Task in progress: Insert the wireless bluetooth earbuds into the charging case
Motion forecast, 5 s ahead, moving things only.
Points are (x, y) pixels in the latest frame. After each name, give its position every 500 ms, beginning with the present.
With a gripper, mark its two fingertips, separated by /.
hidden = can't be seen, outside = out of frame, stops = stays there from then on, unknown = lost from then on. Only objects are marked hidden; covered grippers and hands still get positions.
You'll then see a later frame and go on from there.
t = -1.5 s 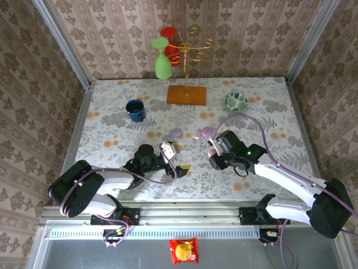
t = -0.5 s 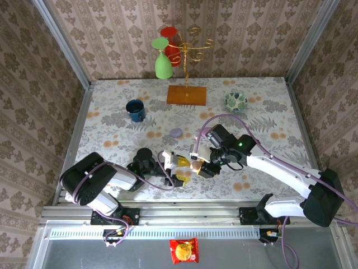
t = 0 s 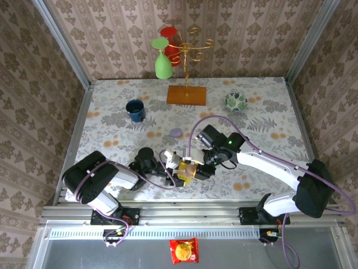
peach-pink charging case: (191, 169) (191, 169) (191, 169) (191, 169) (192, 168) (192, 167) (192, 166) (192, 164) (191, 162) stops
robot's left gripper: (193, 168)/(191, 179) (192, 169)/(192, 178) (192, 170)/(192, 176) (193, 169)/(192, 175) (192, 169)/(192, 175) (192, 169)/(192, 175) (192, 166)/(192, 176) (193, 163)/(192, 175) (193, 162)/(193, 172) stops
robot's right gripper: (195, 176)/(195, 168) (195, 177)/(195, 169) (194, 178)/(195, 166) (196, 173)/(198, 160) (197, 164)/(201, 152) (195, 164)/(197, 158) (196, 162)/(196, 161) (195, 159)/(195, 158) stops

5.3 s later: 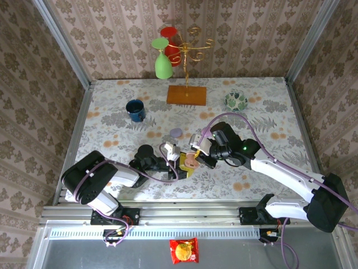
peach-pink charging case: (191, 161) (191, 161) (190, 156) (182, 146) (175, 138) (172, 137) stops
robot's left gripper: (193, 161)/(194, 170) (193, 162)/(194, 169) (191, 159)/(192, 165) (182, 146)/(183, 152) (177, 141)/(179, 147) (171, 138)/(174, 144) stops
robot's right gripper: (194, 156)/(195, 155) (194, 156)/(195, 155) (191, 161)/(197, 145) (200, 149)/(212, 135) (213, 139)/(225, 137) (200, 136)/(209, 137) (193, 135)/(200, 139) (194, 137)/(200, 140) (194, 135)/(199, 137) (194, 133)/(197, 135) (194, 132)/(196, 134)

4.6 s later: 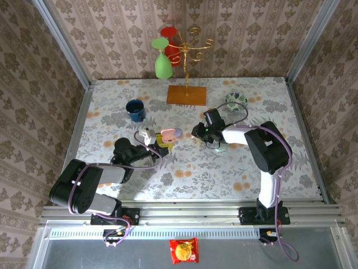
peach-pink charging case: (168, 136) (170, 136) (172, 136) (174, 137) (175, 137) (176, 137) (175, 137) (174, 138) (173, 139) stops
pink earbud: (194, 136) hidden hidden hidden hidden hidden hidden hidden (170, 141) stops
robot's left gripper: (170, 138)/(173, 143) (169, 138)/(172, 144) (169, 136)/(173, 142) (176, 137)/(179, 143) (178, 137)/(181, 144) (178, 138)/(181, 144) (178, 137)/(181, 143) (175, 135)/(179, 142) (173, 140)/(177, 146) stops
robot's right gripper: (194, 133)/(197, 135) (194, 132)/(196, 134) (193, 132)/(196, 133) (184, 137)/(187, 136) (176, 136)/(179, 136) (173, 139)/(177, 138) (173, 139)/(184, 136) (203, 132)/(214, 133) (214, 129)/(224, 130) (212, 134)/(222, 134) (210, 140)/(219, 140)

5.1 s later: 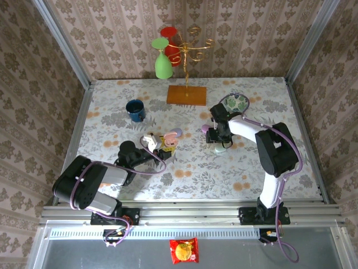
pink earbud: hidden hidden hidden (215, 141) (212, 145) (210, 147) (209, 149) (208, 150) (207, 150) (206, 151) (200, 149)
mint green charging case: (220, 148) (220, 148) (220, 148) (220, 149) (220, 150) (220, 152) (220, 155) stops
robot's right gripper: (210, 141)/(219, 141) (204, 141)/(213, 141) (208, 131)/(219, 131) (207, 136)/(217, 137) (204, 142)/(214, 142) (202, 146)/(212, 145) (199, 149)/(209, 148) (200, 141)/(209, 141) (201, 147)/(209, 147) (203, 148)/(208, 148) (204, 149)/(207, 149)

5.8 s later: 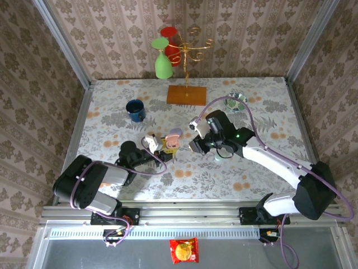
peach-pink charging case: (172, 141) (175, 143) (175, 143) (175, 143) (175, 142) (175, 142) (176, 144) (176, 139) (176, 137) (176, 134) (182, 135)
pink earbud: (190, 147) (181, 146) (179, 146) (178, 146) (178, 146) (177, 145) (178, 146) hidden hidden hidden hidden
robot's left gripper: (173, 142)/(176, 149) (176, 144)/(179, 150) (176, 144)/(179, 151) (176, 144)/(179, 151) (176, 143)/(179, 150) (176, 144)/(179, 151) (177, 144)/(180, 151) (178, 138)/(180, 144) (179, 134)/(182, 140) (178, 132)/(182, 139) (173, 128)/(183, 145)
robot's right gripper: (190, 144)/(192, 142) (181, 144)/(183, 142) (180, 145)/(182, 143) (180, 144)/(182, 142) (178, 146)/(181, 141) (180, 142)/(188, 133) (174, 135)/(184, 128) (181, 134)/(192, 132) (176, 131)/(180, 134) (178, 131)/(180, 133) (184, 128)/(185, 131)

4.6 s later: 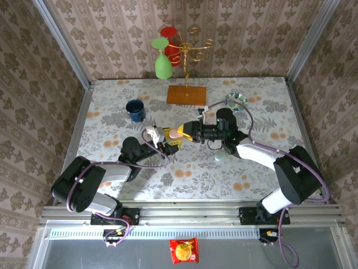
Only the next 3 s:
peach-pink charging case: (176, 134) (183, 135) (187, 141) (191, 145) stops
robot's left gripper: (178, 132)/(182, 140) (171, 129)/(180, 146) (168, 142)/(177, 157) (162, 137)/(174, 151) (131, 122)/(151, 129) (110, 130)/(129, 132) (107, 129)/(127, 129)
robot's right gripper: (178, 130)/(179, 133) (186, 129)/(187, 132) (189, 138)/(192, 140) (191, 136)/(201, 140) (219, 114)/(240, 112) (238, 124)/(257, 123) (238, 125)/(256, 124)

